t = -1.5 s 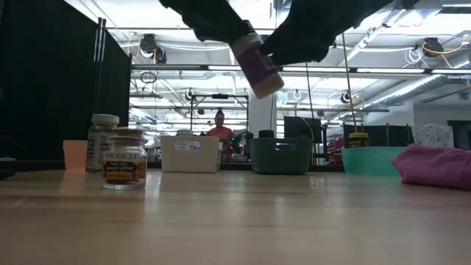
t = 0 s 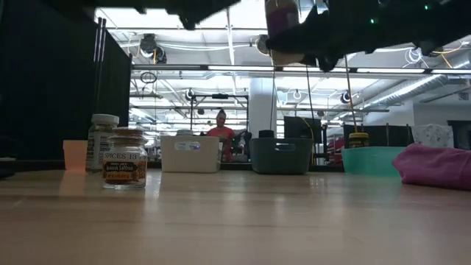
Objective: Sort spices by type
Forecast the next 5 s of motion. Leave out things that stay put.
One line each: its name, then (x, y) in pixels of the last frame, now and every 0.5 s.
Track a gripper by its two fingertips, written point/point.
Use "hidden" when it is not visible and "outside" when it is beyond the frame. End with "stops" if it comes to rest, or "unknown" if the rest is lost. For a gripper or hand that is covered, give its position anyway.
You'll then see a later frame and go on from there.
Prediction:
spice bottle with purple label: (283, 27) (280, 30) (277, 33) (267, 39) (233, 63) (235, 57) (240, 49) (251, 56) (273, 83) (280, 115) (273, 137)
robot's left gripper: outside (266, 26)/(272, 9) (292, 21)/(299, 7) (278, 42)/(283, 36) (248, 70)/(253, 69) (250, 65)/(255, 63) (255, 54)/(260, 50) (256, 52)/(263, 45) (211, 45)/(216, 44) (182, 33)/(189, 31) (181, 35)/(187, 33)
robot's right gripper: (268, 45)/(271, 51) (263, 38)/(266, 45) (263, 41)/(266, 48) (269, 51)/(273, 61) (273, 28)/(277, 42) (243, 16)/(252, 26) (239, 16)/(248, 28) (241, 20)/(246, 29) (270, 63)/(279, 67) (271, 98)/(281, 101) (266, 125)/(277, 127)

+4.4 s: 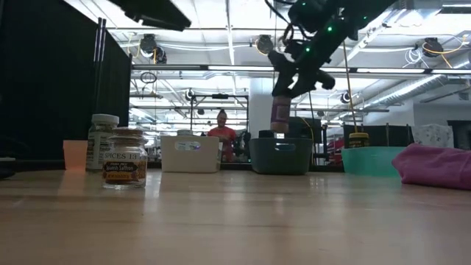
spice bottle with purple label: (281, 110) (273, 135) (271, 145) (270, 149) stops
robot's left gripper: (185, 31)/(192, 28) (181, 35)/(187, 33) (180, 35)/(187, 34) (180, 35)/(187, 34) (180, 35)/(187, 34) (179, 42)/(184, 36) (175, 51)/(178, 34) (170, 54)/(180, 34) (106, 88)/(120, 92) (105, 100)/(117, 103) (104, 121)/(116, 125)
robot's right gripper: (274, 94)/(284, 98) (266, 118)/(277, 120) (263, 133)/(274, 134) (261, 134)/(274, 135) (259, 123)/(276, 125) (265, 62)/(279, 68) (273, 21)/(283, 31) (295, 3)/(302, 14) (298, 12)/(305, 22) (302, 21)/(309, 31) (309, 32)/(315, 42)

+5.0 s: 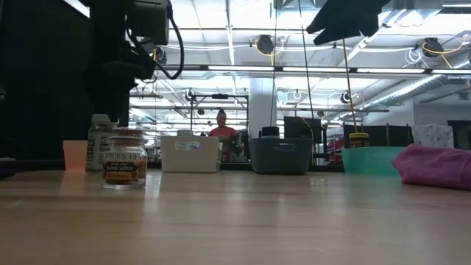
spice bottle with white cap and white label: (103, 144) (103, 144) (102, 143) (154, 100) (178, 103) (176, 127) (175, 140) (175, 146) stops
robot's left gripper: (104, 121)/(116, 125) (103, 133)/(116, 138) (105, 134)/(113, 136) (158, 86)/(170, 83) (172, 98)/(185, 95) (169, 121)/(183, 120) (168, 133)/(182, 133) (167, 132)/(185, 132) (161, 112)/(174, 114) (185, 99)/(179, 93) (204, 120)/(202, 122)
robot's right gripper: (309, 32)/(315, 42) (309, 33)/(317, 43) (309, 33)/(317, 43) (311, 35)/(318, 45) (311, 36)/(318, 46) (311, 37)/(319, 46) (313, 39)/(320, 48) (313, 39)/(320, 48) (318, 47)/(326, 55) (322, 59)/(330, 66) (321, 61)/(330, 68)

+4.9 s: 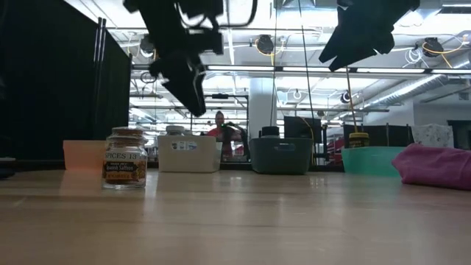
robot's left gripper: (205, 115)/(201, 119) (206, 138)/(206, 138) (207, 138)/(207, 138) (213, 128)/(213, 128) (202, 29)/(202, 29) (192, 36)/(192, 36) (190, 39)/(190, 39) stops
robot's right gripper: (321, 61)/(330, 68) (322, 62)/(330, 68) (322, 62)/(331, 68) (322, 61)/(330, 68) (312, 38)/(318, 55) outside/(389, 12) outside outside outside outside outside

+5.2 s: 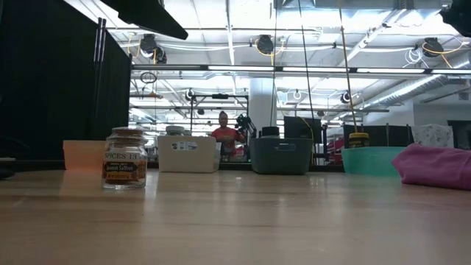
dark spice bottle with yellow cap: hidden hidden hidden (342, 59) (345, 69) (354, 83) (365, 95) (375, 107) (379, 114) (379, 126) (381, 142)
robot's right gripper: outside outside outside (391, 26)/(413, 44) (348, 46)/(362, 52) (341, 70)/(355, 73) (352, 81)/(365, 82) (365, 91)/(377, 91) (370, 99)/(381, 97) (375, 114)/(386, 113) (373, 125)/(384, 126)

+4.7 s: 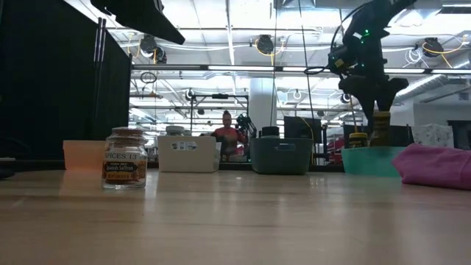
dark spice bottle with yellow cap: (380, 134) (382, 148) (381, 149) (378, 149) (374, 150) stops
robot's left gripper: (186, 45)/(186, 45) (188, 42)/(188, 42) (188, 42)/(188, 42) (188, 42)/(188, 42) (188, 42)/(188, 42) (188, 42)/(188, 42) (188, 42)/(188, 42) (186, 41)/(186, 41) (148, 33)/(148, 32) (123, 95)/(120, 93) (138, 113)/(122, 105)
robot's right gripper: (372, 119)/(383, 119) (373, 132)/(384, 132) (371, 133)/(383, 133) (367, 133)/(379, 134) (362, 133)/(378, 134) (353, 125)/(370, 127) (336, 92)/(351, 95) (307, 40)/(316, 54) (303, 15)/(305, 35) (306, 7)/(305, 26) (305, 6)/(304, 25)

